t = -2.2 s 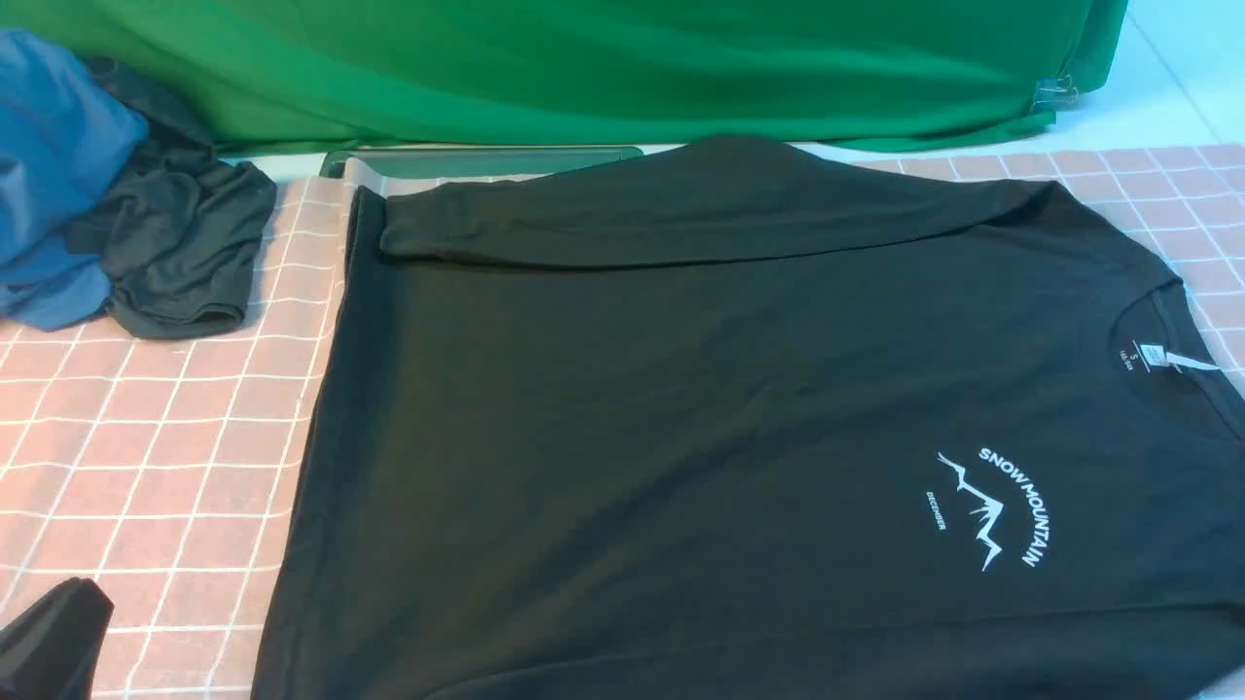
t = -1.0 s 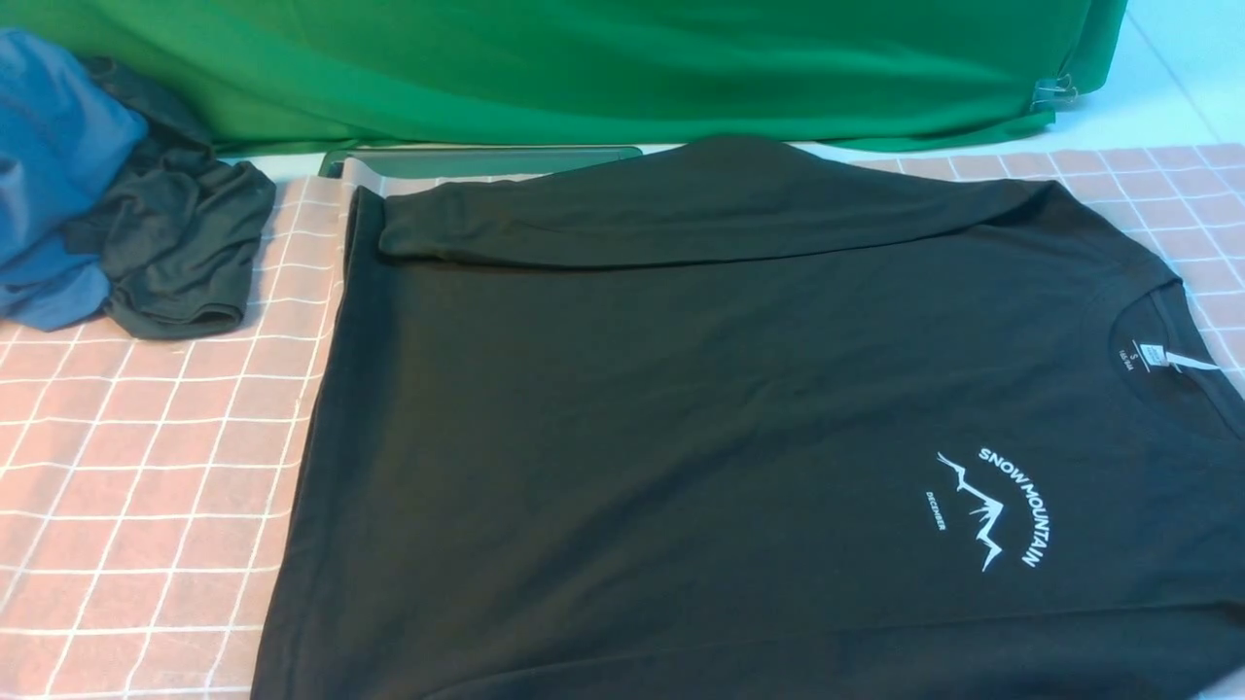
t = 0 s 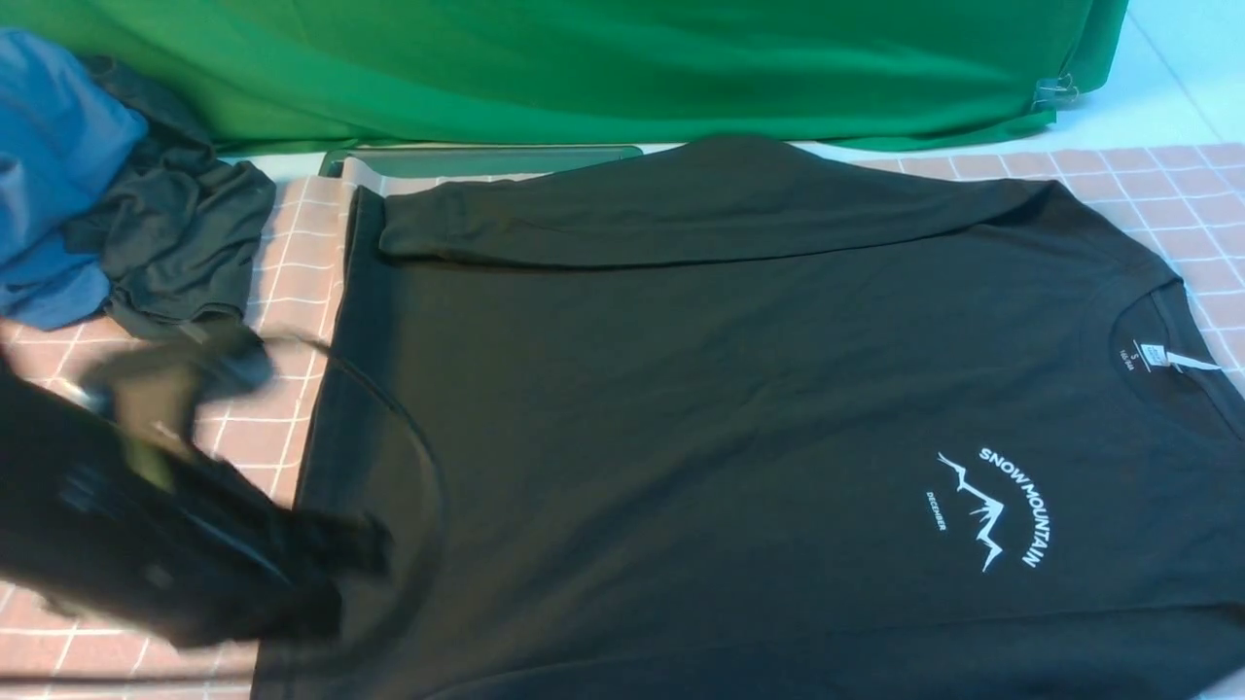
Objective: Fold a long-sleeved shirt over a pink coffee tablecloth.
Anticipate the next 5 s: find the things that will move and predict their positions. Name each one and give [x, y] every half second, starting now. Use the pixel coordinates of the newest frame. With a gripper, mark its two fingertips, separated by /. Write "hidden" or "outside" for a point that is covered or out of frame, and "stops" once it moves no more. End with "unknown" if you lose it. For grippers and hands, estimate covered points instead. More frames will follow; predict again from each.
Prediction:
black long-sleeved shirt: [735, 447] [735, 447] [735, 447] [735, 447] [735, 446] [733, 441] [724, 430] stops
robot's left gripper: [311, 599]/[314, 599] outside outside outside outside [394, 425]/[401, 425] [372, 301]/[378, 302] [383, 277]/[388, 278] [400, 240]/[405, 241] [378, 233]/[422, 245] [360, 176]/[363, 175]
robot's right gripper: outside [1197, 430]/[1203, 427] [1196, 424]/[1202, 421] [1196, 419]/[1203, 417] [1194, 420]/[1201, 417] [1195, 399]/[1203, 396] stops

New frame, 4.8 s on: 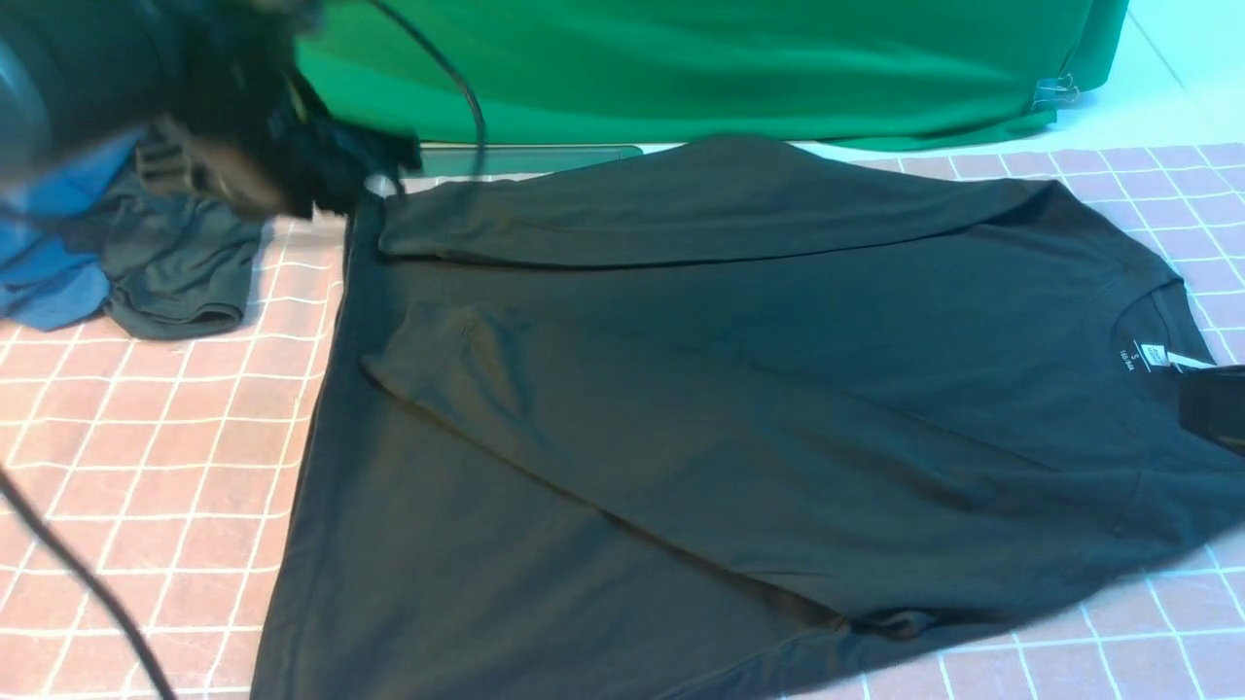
robot's left gripper: [311, 201]/[340, 200] [393, 214]/[401, 213] [358, 232]/[402, 220] [378, 242]/[402, 236] [374, 190]/[377, 189] [371, 178]/[375, 177] [381, 250]/[385, 249] [347, 338]/[351, 338] [303, 380]/[308, 380] [345, 431]/[351, 431] outside
robot's right gripper: [1191, 398]/[1204, 394] [1190, 398]/[1205, 393] [1190, 398]/[1205, 393] [1190, 398]/[1205, 393] [1189, 403]/[1205, 398] [1189, 403]/[1206, 398] [1203, 382]/[1223, 376] [1234, 334]/outside [1235, 334]/outside [1223, 355]/outside [1136, 469]/[1144, 466]

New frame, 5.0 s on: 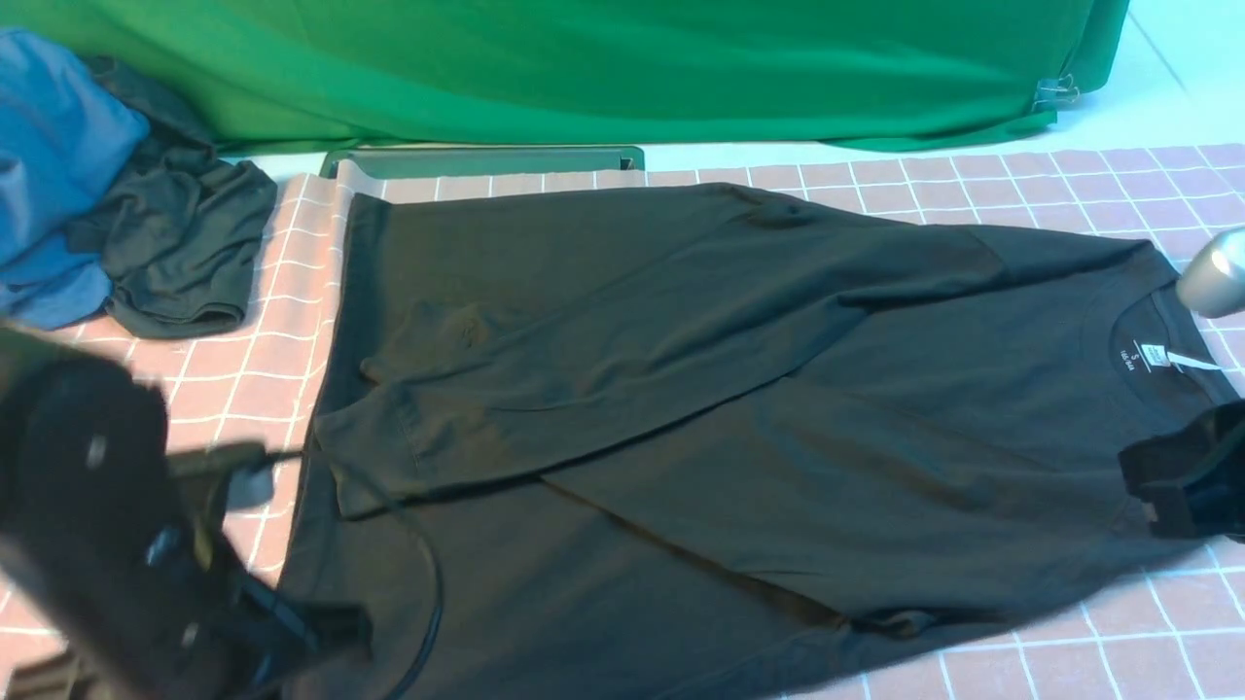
black long-sleeved shirt: [720, 441] [720, 441] [716, 443] [705, 453] [700, 457] [707, 433] [718, 394] [729, 354] [755, 301] [755, 314] [755, 317]
robot's left gripper: outside outside outside outside outside [174, 681]/[181, 680] [173, 628]/[180, 626] [208, 283]/[213, 280] [314, 161]/[318, 159] [330, 191]/[339, 188] [314, 153]/[325, 150]
robot's right gripper: [1136, 469]/[1144, 466] [1128, 456]/[1135, 453] [1141, 497]/[1149, 494] [1220, 564]/outside [1075, 576]/[1158, 598] [1158, 564]/[1165, 565] [1218, 557]/[1225, 559] [1198, 306]/[1205, 307] [1108, 215]/[1114, 216] [1043, 205]/[1055, 207] [1081, 155]/[1088, 155]

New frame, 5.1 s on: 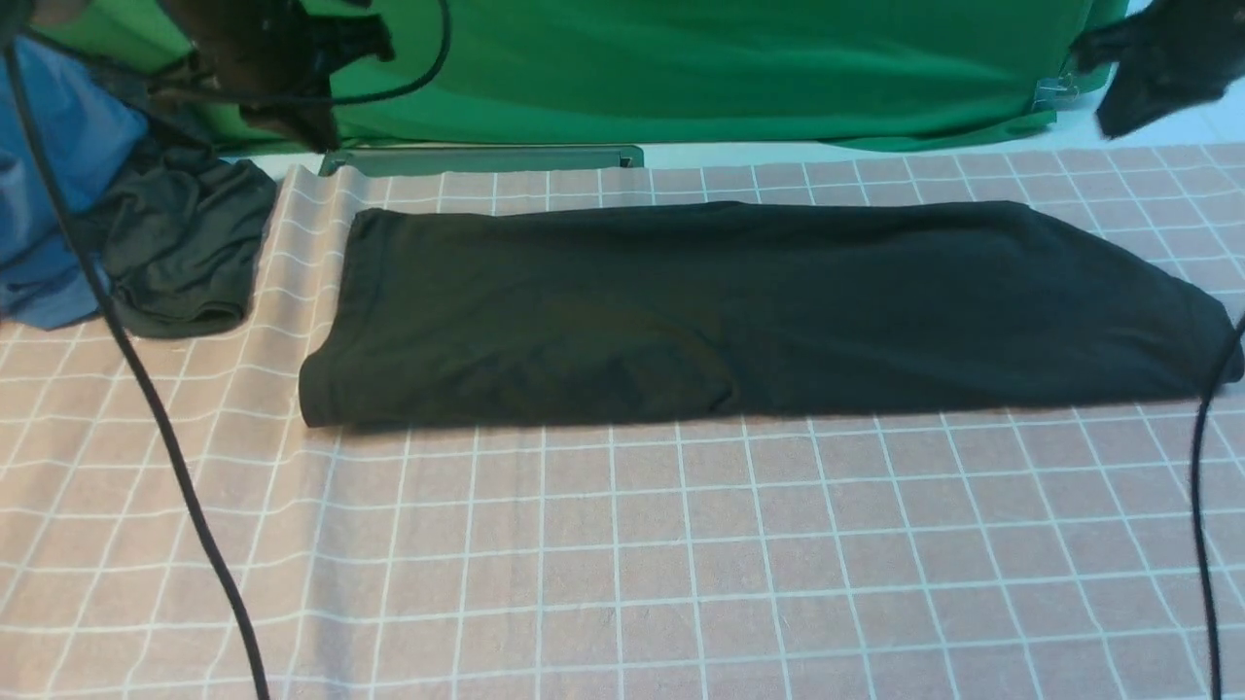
black long-sleeved shirt: [755, 317] [755, 317] [755, 317] [773, 316] [803, 314] [819, 310] [812, 303] [735, 298] [665, 306] [633, 316] [630, 319]
robot's left gripper: [326, 138]/[330, 138] [358, 340]/[360, 340] [353, 413]/[355, 413] [349, 422]/[351, 422] [381, 372]/[383, 371] [468, 400]/[470, 399] [419, 354]/[421, 354] [254, 225]/[257, 225] [219, 208]/[221, 207] [226, 246]/[228, 245] [267, 262]/[269, 261]
robot's right gripper: [1107, 125]/[1112, 124] outside [1136, 341]/[1210, 348] [1230, 321]/[1239, 322] outside outside outside [878, 40]/[887, 41] [545, 163]/[553, 164] [447, 268]/[466, 269] [527, 228]/[567, 223]

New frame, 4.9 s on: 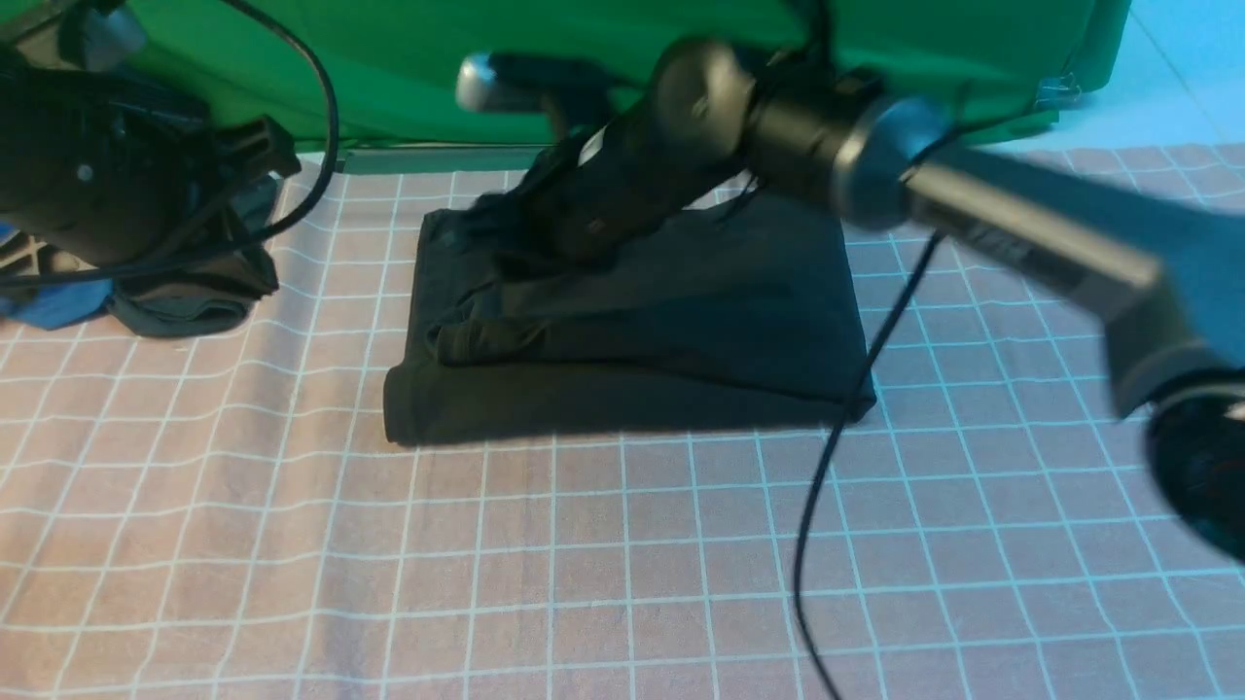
robot's left gripper: [258, 277]/[260, 277] [443, 249]/[444, 248] [561, 301]/[562, 301] [497, 378]/[499, 377] [478, 168]/[479, 167] [551, 278]/[553, 278] [482, 229]/[484, 228] [456, 255]/[460, 254] [440, 296]/[486, 287] [473, 290]/[478, 289] [476, 226]/[479, 225]
robot's right gripper: [464, 267]/[519, 261] [777, 188]/[782, 187] [779, 230]/[784, 229] [779, 338]/[784, 337] [786, 277]/[791, 276] stops

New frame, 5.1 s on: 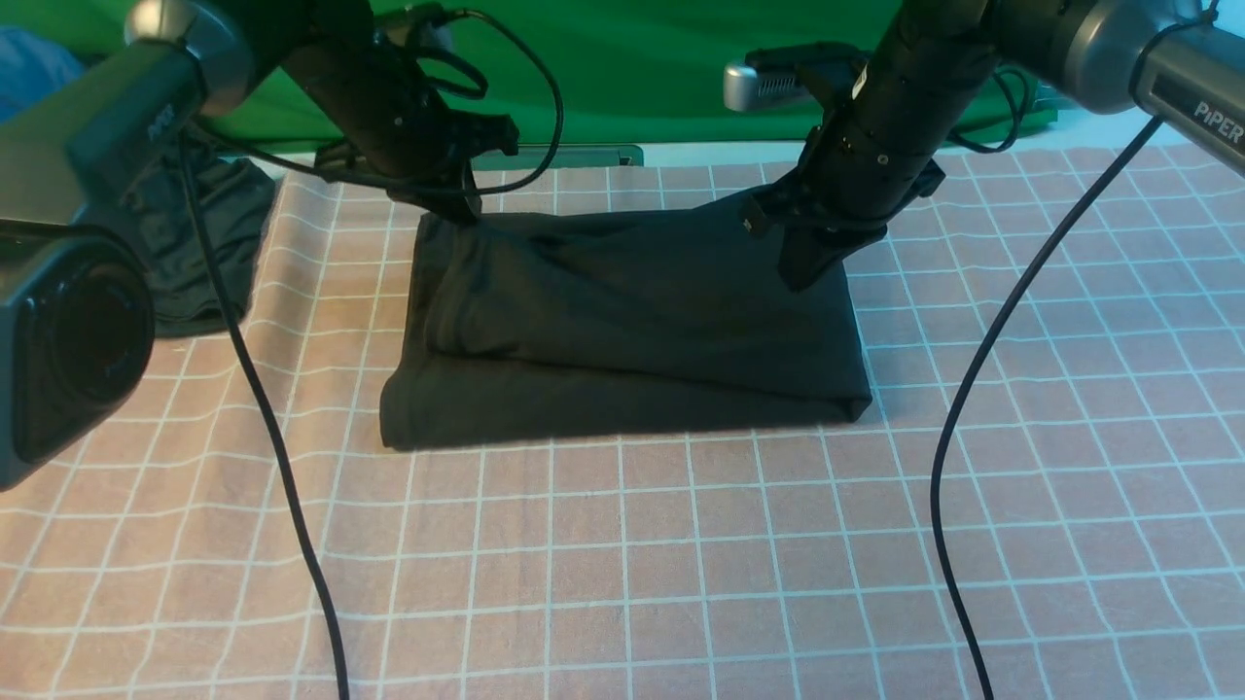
robot's left gripper: [468, 209]/[471, 209] [439, 179]/[442, 179] [455, 249]/[482, 249] [455, 283]/[495, 286] [470, 244]/[474, 244] [459, 220]/[463, 220] [401, 210]/[424, 211] [441, 181]/[442, 181] [379, 390]/[381, 389] [353, 400]/[421, 379] [400, 419]/[418, 415]
robot's right gripper: [786, 278]/[790, 277] [784, 275]/[789, 274] [784, 275]/[788, 274] [784, 275]/[788, 274] [784, 275]/[788, 274] [783, 275]/[789, 274] [783, 275]/[789, 273] [837, 218]/[841, 217] [914, 366]/[918, 365] [897, 356]/[901, 354] [887, 336]/[892, 334]

